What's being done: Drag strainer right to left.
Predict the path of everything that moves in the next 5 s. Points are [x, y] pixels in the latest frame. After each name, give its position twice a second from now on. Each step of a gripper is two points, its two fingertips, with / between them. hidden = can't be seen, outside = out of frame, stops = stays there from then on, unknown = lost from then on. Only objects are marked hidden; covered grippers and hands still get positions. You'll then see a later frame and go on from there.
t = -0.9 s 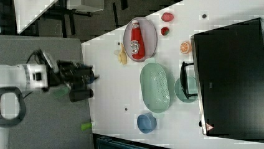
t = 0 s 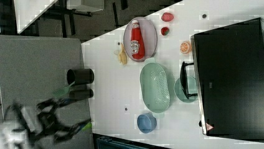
green oval strainer: [155, 87] [155, 87] [155, 87] [154, 87] [151, 88] [144, 89] [136, 90] [129, 89] [123, 88] [117, 88] [113, 88]
black robot gripper: [77, 99]/[91, 119] [105, 89]/[115, 107] [133, 78]/[139, 95] [148, 75]/[152, 91] [148, 80]/[151, 96] [140, 82]/[143, 97] [131, 84]/[133, 98] [125, 83]/[127, 97] [120, 81]/[121, 94] [114, 79]/[116, 92] [109, 79]/[111, 92]

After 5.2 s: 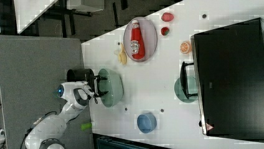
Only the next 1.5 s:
black robot gripper: [108, 79]/[108, 91] [108, 86]/[109, 98] [86, 84]/[91, 99] [65, 83]/[73, 99]

